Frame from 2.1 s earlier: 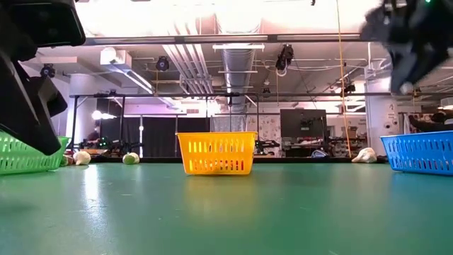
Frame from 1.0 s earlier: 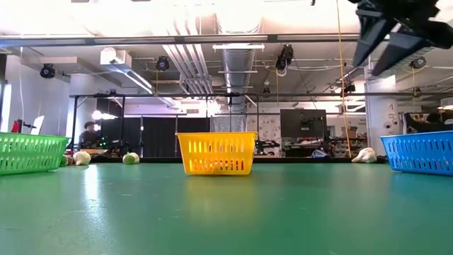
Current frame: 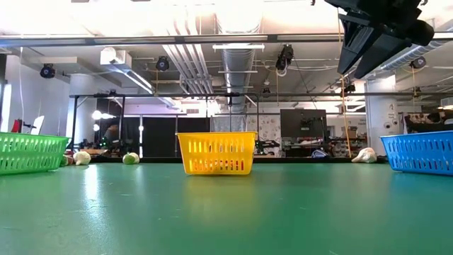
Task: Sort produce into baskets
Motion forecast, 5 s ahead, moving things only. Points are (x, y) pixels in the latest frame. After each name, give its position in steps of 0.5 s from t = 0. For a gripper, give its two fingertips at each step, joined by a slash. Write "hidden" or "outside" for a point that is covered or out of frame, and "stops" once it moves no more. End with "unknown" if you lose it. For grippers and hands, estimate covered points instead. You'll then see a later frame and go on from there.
red-capped mushroom: hidden hidden hidden hidden hidden hidden hidden (252, 179) (228, 179) (202, 174) (215, 147)
robot's left gripper: outside outside outside outside outside outside (89, 175)/(88, 174) (277, 200)/(282, 202) (220, 186)/(217, 199) (117, 171)/(91, 188) (36, 192)/(1, 206)
robot's right gripper: (343, 82)/(357, 86) (342, 82)/(357, 86) (342, 82)/(356, 86) (346, 82)/(361, 90) (343, 86)/(359, 92) (336, 91)/(352, 99) (407, 69)/(406, 84) outside (399, 195)/(377, 188) (231, 198)/(240, 190) (145, 197)/(177, 183)

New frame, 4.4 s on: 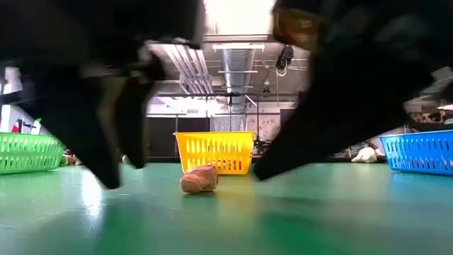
red-capped mushroom: (200, 179) (213, 153) (226, 126) (239, 99) (384, 45) hidden hidden hidden hidden hidden hidden
robot's left gripper: (140, 168)/(117, 186) (44, 187)/(10, 201) (41, 199)/(7, 213) (58, 195)/(32, 208) (74, 195)/(50, 208) (63, 194)/(37, 207) outside outside outside outside outside
robot's right gripper: (253, 194)/(258, 189) (150, 188)/(181, 175) (161, 208)/(184, 201) (232, 122)/(234, 123) (405, 68)/(406, 68) outside (419, 116)/(437, 118) (380, 99)/(396, 103) (392, 114)/(404, 115) (391, 105)/(402, 107) (391, 102)/(399, 103)

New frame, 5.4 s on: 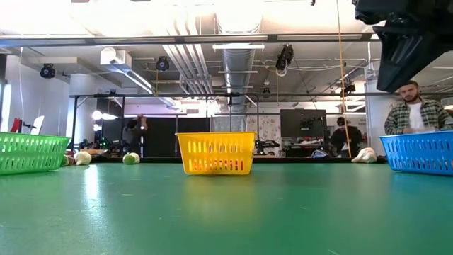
tan mushroom: hidden hidden hidden (58, 110) (173, 145) (245, 174) (252, 181) (287, 177) (322, 173) (341, 172) (336, 172)
robot's left gripper: outside outside outside (1, 121)/outside (202, 143)/(203, 141) (254, 173)/(269, 164) (146, 139)/(144, 133) (95, 150)/(80, 142) (91, 148)/(73, 140) (83, 149)/(68, 138) (85, 153)/(73, 145)
robot's right gripper: (385, 100)/(391, 101) (358, 101)/(364, 102) (301, 78)/(307, 83) (250, 54)/(254, 61) (273, 115)/(276, 124) (331, 134)/(322, 138) (265, 169)/(256, 159) (179, 194)/(196, 184) (273, 125)/(273, 124) (362, 105)/(362, 105) (328, 151)/(329, 156)

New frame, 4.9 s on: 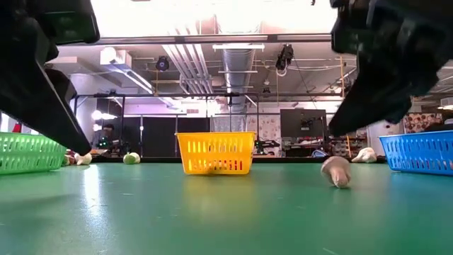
tan mushroom: (336, 172) (337, 172) (344, 135) (386, 66) hidden hidden hidden hidden hidden hidden hidden
green brussels sprout: (129, 159) (129, 159) (129, 159) (129, 159) (129, 159) (129, 159) (129, 159) (129, 159) (129, 159) (150, 140) (193, 61)
robot's left gripper: (86, 151)/(73, 142) (75, 159)/(65, 148) (59, 89)/(53, 77) (118, 56)/(129, 50) (152, 97)/(155, 99) (150, 124)/(156, 126) (127, 134)/(142, 136) (123, 157)/(139, 158) (123, 166)/(137, 167) (154, 146)/(157, 145) (208, 57)/(211, 53)
robot's right gripper: (330, 140)/(331, 144) (334, 195)/(329, 189) (337, 163)/(336, 163) (389, 77)/(389, 77) (441, 152)/(442, 152) (438, 136)/outside (338, 93)/(363, 104) (273, 66)/(291, 75) (258, 67)/(273, 72) (280, 76)/(287, 77) (297, 84)/(295, 92)

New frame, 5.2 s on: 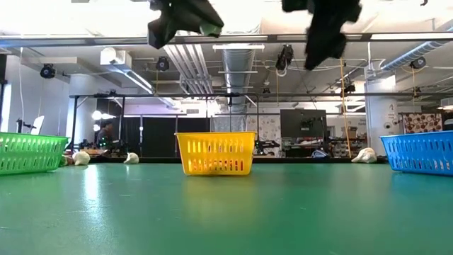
green brussels sprout: (210, 29) (218, 16) (255, 108) (239, 151) (242, 167) (243, 176) (243, 176) (245, 176) (253, 120) (337, 63) hidden
robot's left gripper: (220, 31)/(222, 26) (243, 17)/(247, 4) (277, 109)/(285, 102) (260, 156)/(267, 153) (236, 150)/(256, 141) (174, 75)/(188, 74) (134, 90)/(143, 91) (26, 169)/(25, 181) (29, 201)/(33, 207) (56, 194)/(67, 192) (100, 175)/(118, 171)
robot's right gripper: (307, 67)/(306, 78) outside/(445, 9) outside/(442, 40) (398, 51)/(382, 68) (317, 139)/(310, 142) (246, 156)/(251, 153) (221, 167)/(228, 164) (236, 200)/(240, 191) (242, 200)/(243, 197) (361, 58)/(360, 60) (442, 118)/(445, 118)

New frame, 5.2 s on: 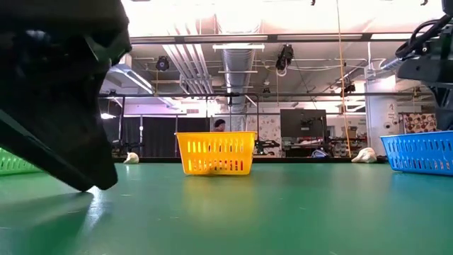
green brussels sprout: hidden hidden (62, 161) (62, 161) (62, 161) (62, 161) (62, 161) (63, 161) (65, 161) (70, 161) (72, 161)
robot's left gripper: (91, 188)/(112, 186) (82, 74)/(95, 74) (62, 115)/(78, 121) (59, 142)/(82, 145) (50, 160)/(72, 157) (49, 165)/(70, 161) (46, 160)/(62, 159) (44, 162)/(59, 164) (62, 164)/(74, 164) (69, 163)/(83, 163) (72, 141)/(87, 140)
robot's right gripper: (452, 140)/outside outside outside/(379, 8) outside outside outside outside (270, 29)/(272, 34) (275, 33)/(277, 37) (277, 33)/(280, 37) (278, 39)/(280, 43)

